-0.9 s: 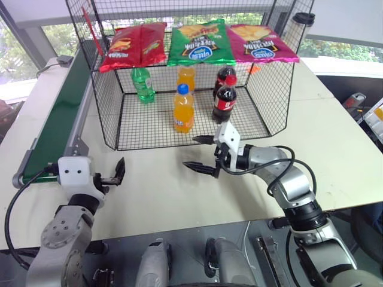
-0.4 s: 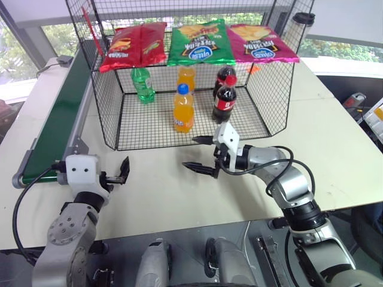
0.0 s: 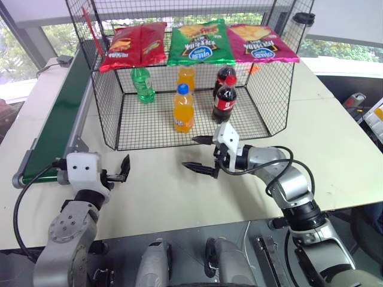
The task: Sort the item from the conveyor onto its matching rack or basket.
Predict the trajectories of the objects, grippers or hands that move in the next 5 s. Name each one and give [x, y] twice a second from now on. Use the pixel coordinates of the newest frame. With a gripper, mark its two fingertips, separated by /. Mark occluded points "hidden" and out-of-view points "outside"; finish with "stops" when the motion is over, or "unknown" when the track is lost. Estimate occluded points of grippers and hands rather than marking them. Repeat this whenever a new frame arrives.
green soda bottle with yellow cap: hidden hidden hidden [57, 72] [51, 88] [40, 112] [26, 138] [12, 155] [12, 146] [64, 124] [118, 112]
left gripper: [129, 154]/[92, 154] [125, 151]/[87, 152] [100, 155]/[60, 158] [75, 159]/[33, 163] [60, 162]/[17, 167] [54, 161]/[11, 166] [49, 157]/[10, 163] [44, 155]/[9, 162] [44, 141]/[9, 150] [92, 123]/[60, 129] [138, 114]/[113, 118]
right gripper: [191, 139]/[182, 163] [188, 139]/[178, 164] [185, 136]/[175, 163] [181, 134]/[172, 161] [181, 135]/[172, 162] [182, 136]/[173, 163] [181, 136]/[173, 163] [182, 137]/[174, 164] [183, 137]/[175, 164] [186, 136]/[177, 162] [194, 133]/[183, 158]

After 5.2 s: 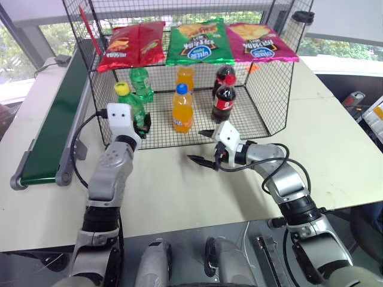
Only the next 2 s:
green soda bottle with yellow cap: [132, 111] [141, 113] stops
left gripper: [148, 113]/[126, 116] [156, 115]/[133, 117] [154, 116]/[129, 117] [149, 115]/[118, 116] [146, 126]/[113, 127]

